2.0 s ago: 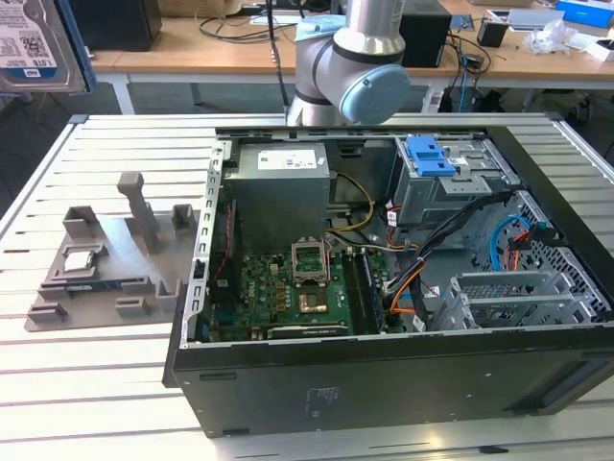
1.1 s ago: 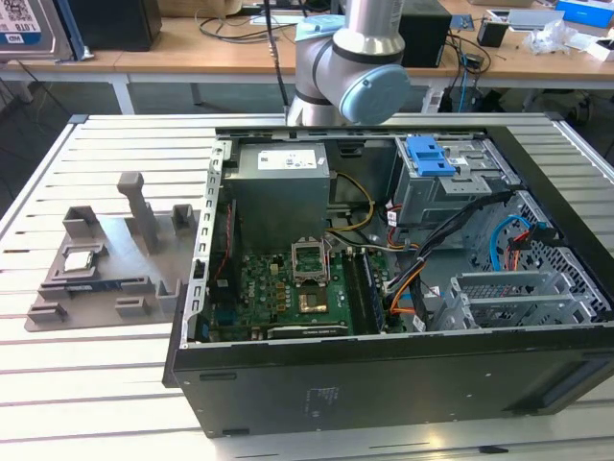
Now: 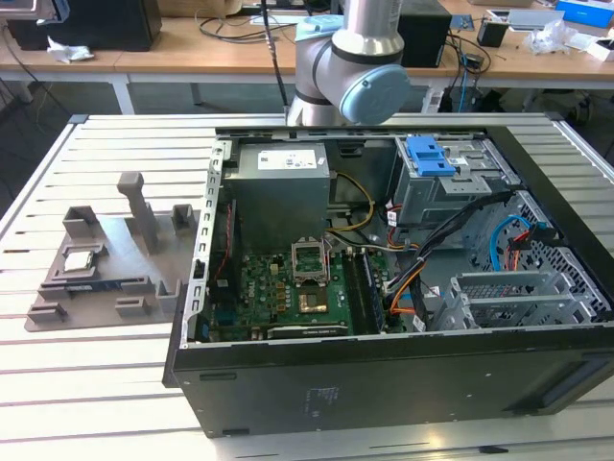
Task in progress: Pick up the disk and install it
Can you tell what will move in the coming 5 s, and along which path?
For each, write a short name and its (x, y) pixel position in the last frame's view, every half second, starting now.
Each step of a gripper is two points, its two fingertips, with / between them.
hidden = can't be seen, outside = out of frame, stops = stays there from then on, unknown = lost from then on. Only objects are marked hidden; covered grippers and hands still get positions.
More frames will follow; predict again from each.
hard disk in blue caddy: (17, 2) (30, 1) (38, 0) hidden hidden hidden hidden hidden hidden hidden hidden

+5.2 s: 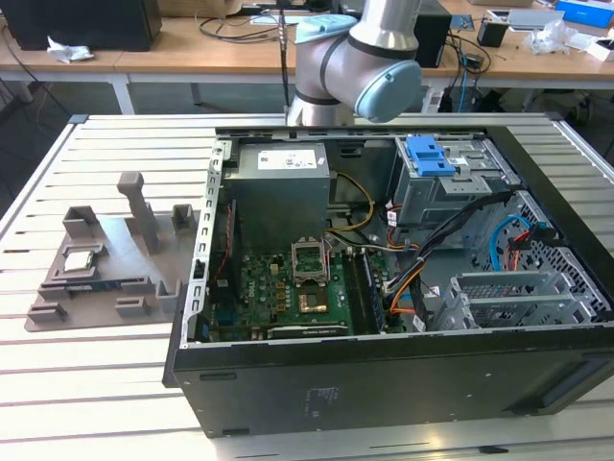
hard disk in blue caddy: hidden hidden hidden hidden (248, 0) (266, 1) (295, 3) (319, 6) (342, 9) (360, 13) (378, 16)

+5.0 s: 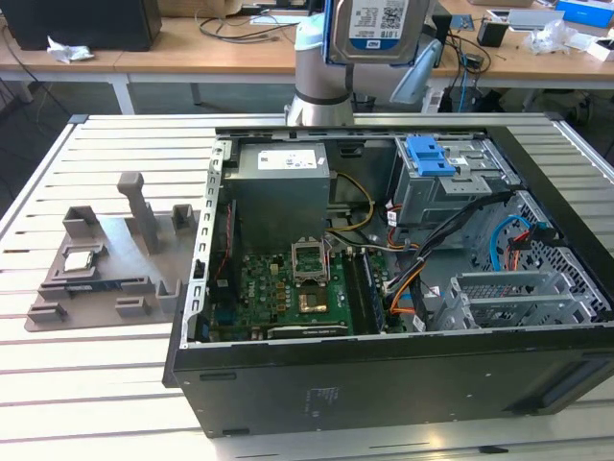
hard disk in blue caddy: (378, 16) (389, 23) (401, 30) (403, 34) (405, 39) (407, 43) (408, 48) (409, 54) (410, 61) (410, 68) (410, 71)
black Robotiq gripper: outside outside outside outside outside (391, 17)/(388, 10) (390, 23)/(387, 15) (389, 31)/(386, 23) (387, 39)/(384, 32) (387, 47)/(384, 39) (388, 51)/(385, 43)

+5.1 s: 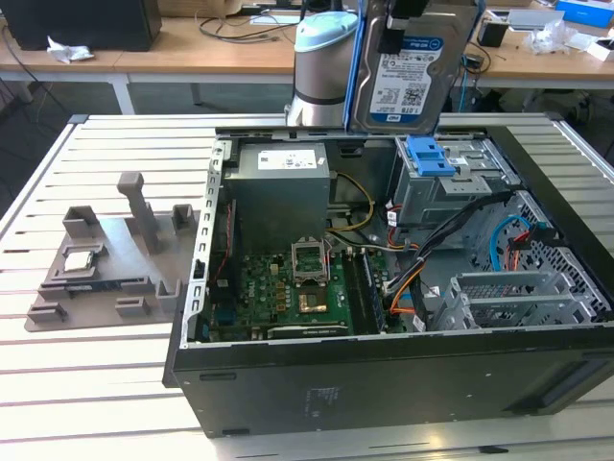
hard disk in blue caddy: (411, 72) (411, 74) (412, 77) (412, 81) (413, 83) (413, 85) (414, 88) (415, 90) (415, 93) (416, 96) (417, 99)
black Robotiq gripper: (389, 52)/(386, 44) (389, 54)/(386, 47) (389, 58)/(386, 51) (391, 63)/(388, 55) (392, 66)/(389, 57) (392, 68)/(389, 59) (392, 71)/(390, 62) (393, 74)/(390, 66) (393, 77)/(390, 69) (394, 80)/(392, 72) (395, 84)/(392, 75)

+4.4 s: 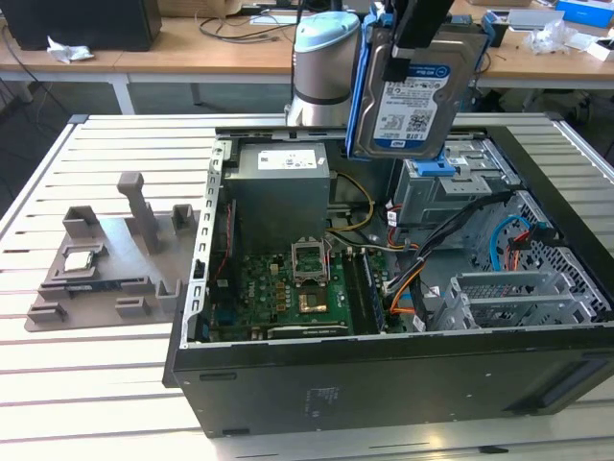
hard disk in blue caddy: (416, 95) (417, 99) (418, 103) (420, 108) (423, 115) (427, 124) (430, 129) (431, 133) (433, 136) (434, 139) (436, 143)
black Robotiq gripper: (394, 80)/(391, 71) (395, 83)/(392, 75) (396, 88)/(393, 79) (397, 93)/(394, 85) (400, 101)/(397, 92) (403, 110)/(399, 101) (405, 116)/(401, 106) (406, 120)/(402, 110) (407, 123)/(403, 113) (408, 127)/(405, 116) (410, 130)/(406, 120)

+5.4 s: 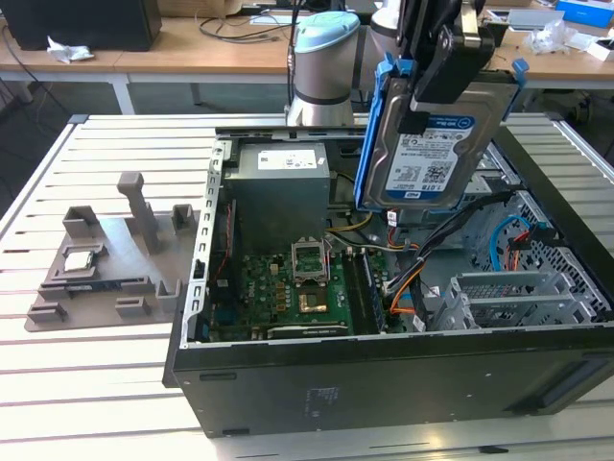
hard disk in blue caddy: (436, 145) (438, 148) (440, 153) (442, 160) (445, 167) (451, 176) (460, 186) (465, 197) (470, 205) (473, 210) (476, 214)
black Robotiq gripper: (411, 133)/(407, 122) (412, 135)/(408, 125) (413, 140)/(410, 130) (415, 148)/(412, 136) (420, 155)/(416, 144) (427, 165)/(422, 153) (436, 177)/(431, 164) (440, 188)/(435, 175) (443, 196)/(439, 183) (446, 202)/(441, 189) (448, 206)/(443, 193)

